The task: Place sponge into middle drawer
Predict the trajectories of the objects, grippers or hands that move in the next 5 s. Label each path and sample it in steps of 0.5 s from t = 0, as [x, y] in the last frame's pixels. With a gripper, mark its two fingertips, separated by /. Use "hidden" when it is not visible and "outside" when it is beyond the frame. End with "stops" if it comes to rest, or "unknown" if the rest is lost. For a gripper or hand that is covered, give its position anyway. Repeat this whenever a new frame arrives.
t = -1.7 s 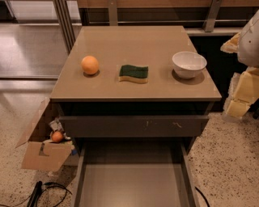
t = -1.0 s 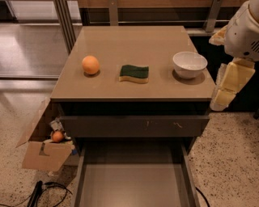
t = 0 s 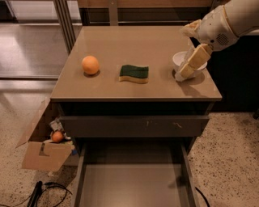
robot gripper: [179, 78]/[182, 31] [176, 77]/[180, 33] [168, 79]/[174, 38] [159, 82]/[166, 44] [150, 85]/[159, 51] [141, 82]/[150, 49] [134, 82]/[143, 50] [130, 83]/[139, 53] [129, 86]/[137, 58] [128, 87]/[136, 62] [128, 85]/[135, 64]

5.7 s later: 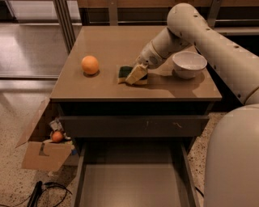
green and yellow sponge: [133, 76] [140, 73] [146, 70] [156, 79] [164, 93] [171, 108] [165, 125] [153, 143] [147, 155] [144, 161] [143, 164]
robot gripper: [129, 82]/[135, 67] [135, 79]/[141, 63] [142, 77]/[147, 60] [150, 88]/[156, 67] [157, 102]/[163, 80] [164, 117]/[170, 95] [159, 134]/[165, 113] [148, 152]/[155, 133] [141, 163]/[149, 145] [139, 170]/[147, 152] [138, 173]/[145, 155]

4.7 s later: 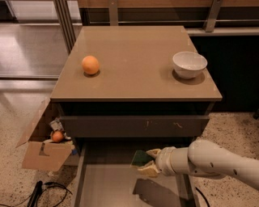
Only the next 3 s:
green and yellow sponge: [145, 162] [143, 166] [137, 179] [132, 173] [130, 171] stops
robot gripper: [140, 171]/[147, 152] [137, 174]/[144, 156] [132, 187]/[140, 169] [128, 181]/[136, 165] [126, 178]/[133, 164] stops

